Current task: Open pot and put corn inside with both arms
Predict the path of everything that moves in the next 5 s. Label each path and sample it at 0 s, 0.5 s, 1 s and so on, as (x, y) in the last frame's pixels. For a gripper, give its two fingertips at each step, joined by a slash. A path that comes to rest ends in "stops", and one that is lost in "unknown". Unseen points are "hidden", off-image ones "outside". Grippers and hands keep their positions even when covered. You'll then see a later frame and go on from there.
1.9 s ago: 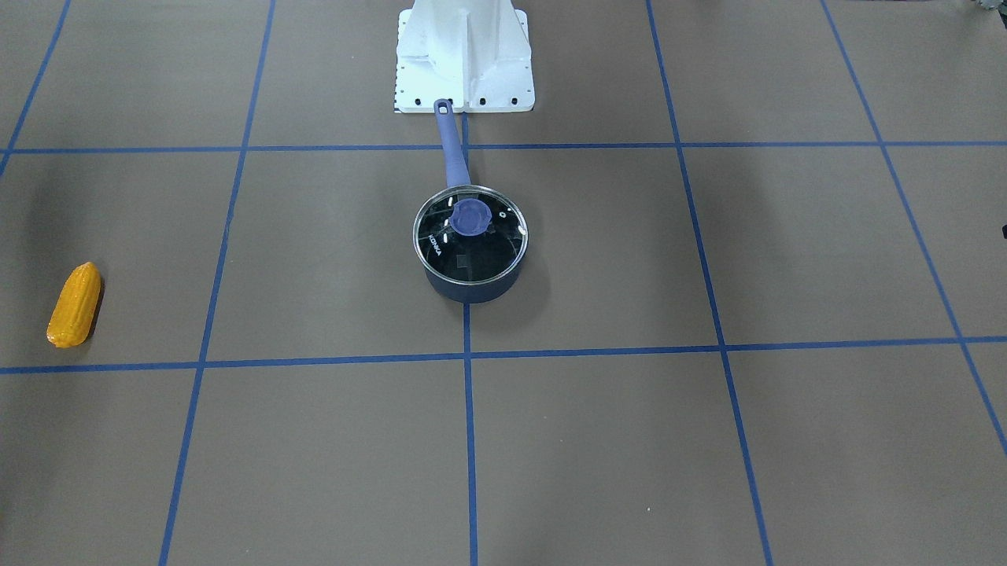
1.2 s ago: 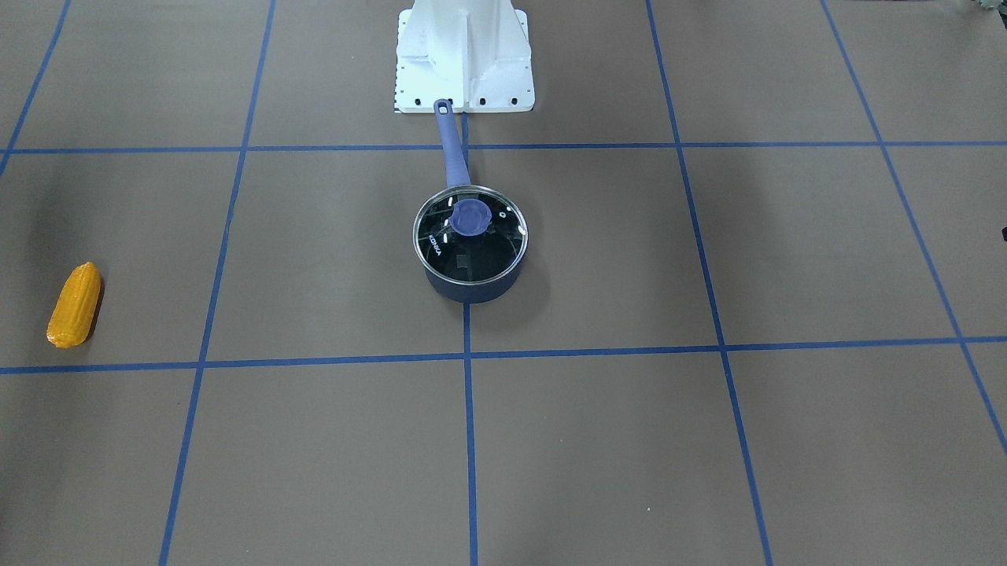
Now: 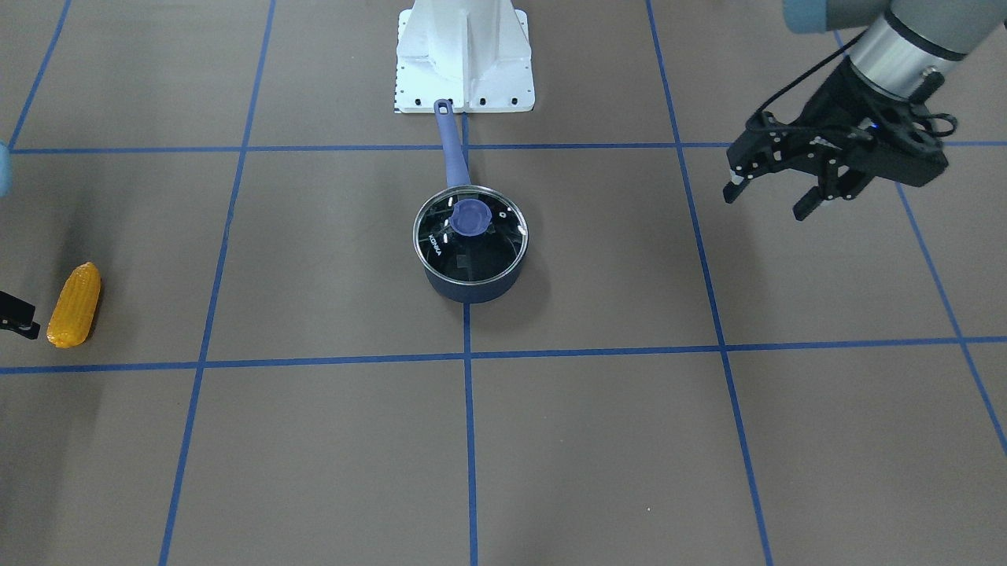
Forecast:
robot's left gripper: (800, 218)/(735, 201) (678, 177)/(612, 165) (622, 178)/(557, 169) (594, 185)/(528, 178) (556, 199)/(490, 196) (530, 218)/(465, 218) (517, 229)/(453, 231) (515, 240)/(452, 241) (511, 243)/(448, 244) (503, 236)/(442, 237) (498, 233)/(441, 233)
robot's right gripper: (24, 338)/outside (52, 334)/outside (83, 322)/(22, 326) (96, 314)/(35, 318) (95, 312)/(35, 317) (96, 312)/(36, 317) (93, 314)/(40, 317) (89, 317)/(44, 320) (86, 321)/(58, 323) stops

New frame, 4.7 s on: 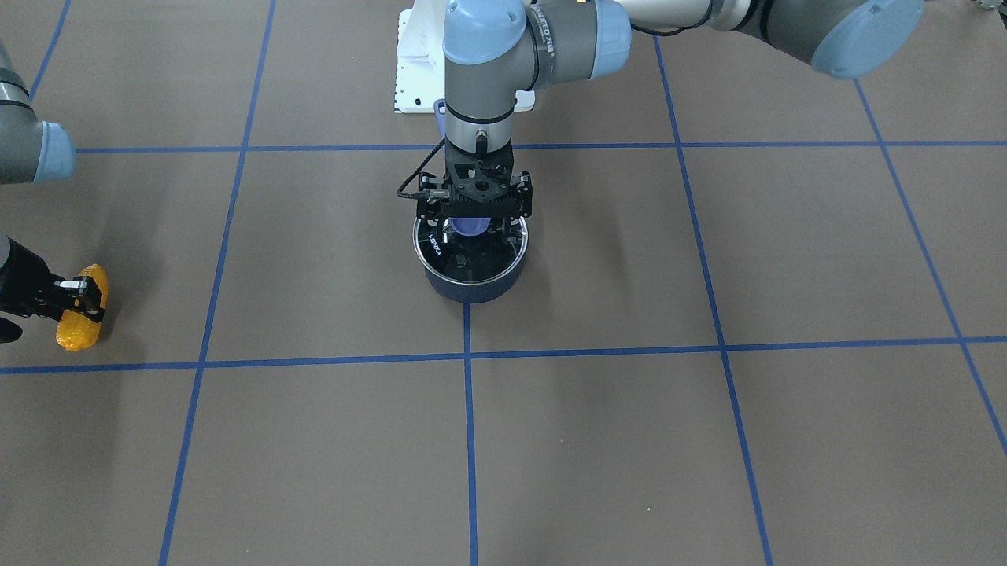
yellow corn cob: (83, 308) (84, 310) (84, 312) (87, 314) (161, 297) (239, 278) (344, 243) (380, 226) (416, 210) (449, 196) (450, 208)
glass lid with blue knob: (470, 233) (469, 232) (468, 232) (470, 231) (552, 235) (635, 241) (717, 258) (754, 263) (792, 268) (826, 272) (828, 271)
robot's left gripper: (500, 234)/(441, 234) (495, 234)/(444, 234) (488, 236)/(450, 235) (491, 230)/(452, 226) (563, 230)/(524, 223) (654, 242)/(615, 233) (734, 264)/(697, 252) (802, 283)/(767, 268) (842, 281)/(808, 265) stops
robot's right gripper: (91, 323)/(63, 325) (86, 323)/(57, 326) (87, 326)/(58, 328) (100, 328)/(71, 330) (144, 324)/(114, 323) (258, 293)/(230, 290) (355, 260)/(329, 256) (414, 223)/(388, 220) (447, 205)/(421, 202) (458, 210)/(433, 207) (462, 222)/(436, 219)

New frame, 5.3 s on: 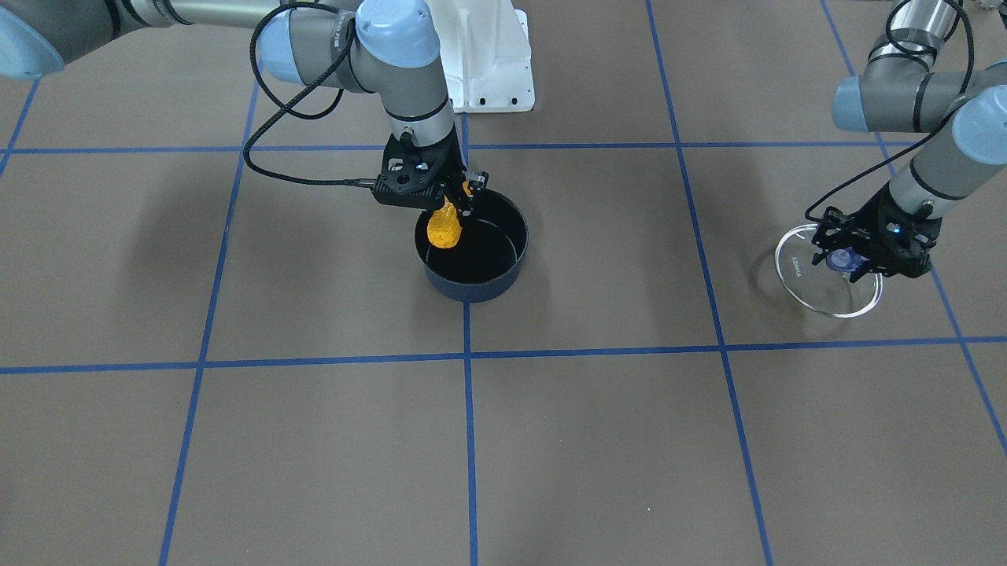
yellow corn cob: (450, 214) (456, 239) (459, 250) stops
robot's left gripper: (851, 279)/(818, 264) (854, 277)/(821, 262) (855, 278)/(822, 263) (854, 280)/(821, 265) (853, 283)/(820, 269) (854, 285)/(815, 267) (892, 279)/(841, 255) (998, 272)/(937, 244) outside/(995, 236) outside outside
robot's right gripper: (461, 229)/(435, 226) (467, 238)/(439, 235) (480, 241)/(422, 234) (479, 243)/(421, 236) (479, 244)/(420, 237) (474, 249)/(415, 242) (388, 292)/(320, 288) (167, 352)/(86, 358) outside outside outside

